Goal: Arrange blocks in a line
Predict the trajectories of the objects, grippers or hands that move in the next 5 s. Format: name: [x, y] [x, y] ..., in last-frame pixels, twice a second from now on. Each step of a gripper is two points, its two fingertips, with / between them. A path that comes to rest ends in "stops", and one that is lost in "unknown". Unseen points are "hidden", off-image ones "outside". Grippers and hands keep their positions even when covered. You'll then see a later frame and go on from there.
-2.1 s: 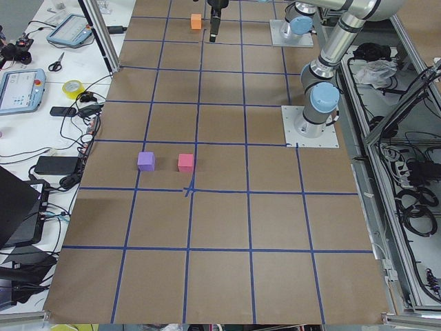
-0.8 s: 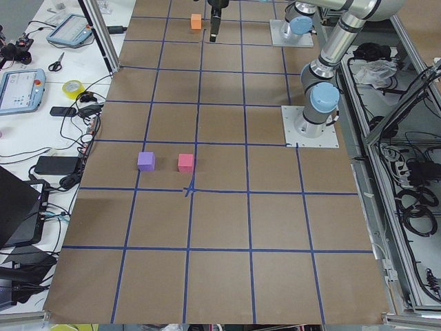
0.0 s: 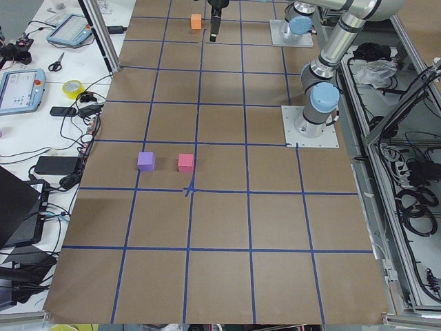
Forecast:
orange block: [196, 21] [196, 21] [196, 21] [196, 21] [196, 21] [196, 21] [196, 21] [195, 19] [192, 33] [188, 46] [186, 59]
robot's right gripper: outside outside [201, 3]/outside [191, 15]/[192, 6] [191, 22]/[192, 13] [193, 25]/[194, 16] [195, 28]/[195, 20] [193, 24]/[194, 19] [187, 25]/[188, 19] [184, 49]/[185, 43] [186, 68]/[187, 62]

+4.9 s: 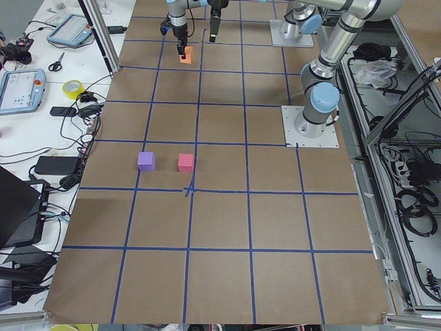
orange block: [186, 55] [187, 70] stops
robot's left gripper: [212, 43]/[212, 30] [211, 43]/[212, 30] [210, 44]/[210, 31] [209, 53]/[208, 40] [197, 68]/[195, 56] [185, 77]/[186, 65] [171, 75]/[174, 63] [170, 68]/[173, 57] [179, 73]/[183, 62] [184, 78]/[187, 67] [185, 79]/[188, 68]
robot's right gripper: [185, 63]/[186, 57] [186, 77]/[188, 71] [183, 77]/[185, 69] [182, 60]/[185, 51] [189, 20]/[191, 11] outside outside outside stops

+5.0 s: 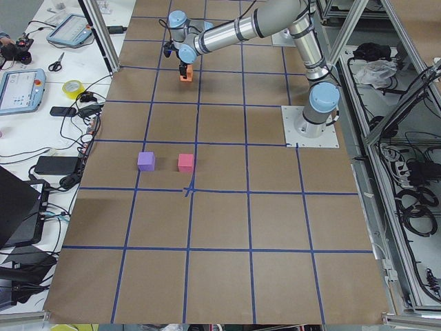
orange block: [186, 72] [186, 72] [187, 71] [181, 80] [171, 99] [160, 117] [157, 138] [160, 151] [166, 160] stops
robot's left gripper: [185, 79]/[188, 68] [184, 79]/[187, 68] [186, 77]/[188, 70] [183, 74]/[185, 68] [168, 84]/[169, 78] [157, 123]/[157, 115] [156, 153]/[158, 143] [161, 165]/[162, 155] [165, 166]/[167, 156] stops

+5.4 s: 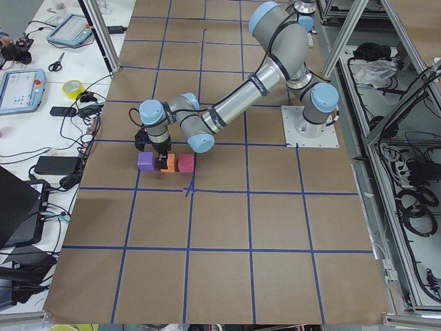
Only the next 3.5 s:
robot's left gripper: [166, 168]/[168, 151] [176, 147]/[179, 130] [196, 111]/[198, 93] [199, 67]/[202, 53] [206, 43]/[210, 31] [210, 39]/[213, 26] stops

